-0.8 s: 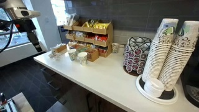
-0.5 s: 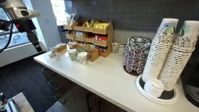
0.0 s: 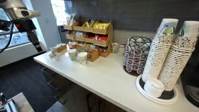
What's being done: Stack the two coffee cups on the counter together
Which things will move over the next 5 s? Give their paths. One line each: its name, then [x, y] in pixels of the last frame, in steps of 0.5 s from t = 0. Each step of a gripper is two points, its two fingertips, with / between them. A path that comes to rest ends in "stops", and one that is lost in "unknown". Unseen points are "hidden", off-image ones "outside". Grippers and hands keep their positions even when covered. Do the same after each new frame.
patterned paper coffee cup: [72, 55] [72, 55] [72, 55] [72, 55] [72, 55] [72, 55] [72, 55] [72, 54] [72, 51] [74, 46] [77, 46]
gripper: [42, 52]/[40, 50] [52, 50]/[49, 47] [55, 51]/[52, 48] [55, 50]/[52, 48] [60, 50]/[59, 46] [68, 53]/[67, 49] [70, 55]/[70, 52] [71, 54]/[71, 53] [70, 49]/[70, 48] [71, 44]/[71, 44] [74, 44]/[75, 44]

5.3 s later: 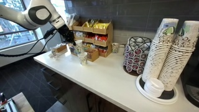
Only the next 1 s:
patterned paper coffee cup: [79, 47] [81, 54] [83, 57]

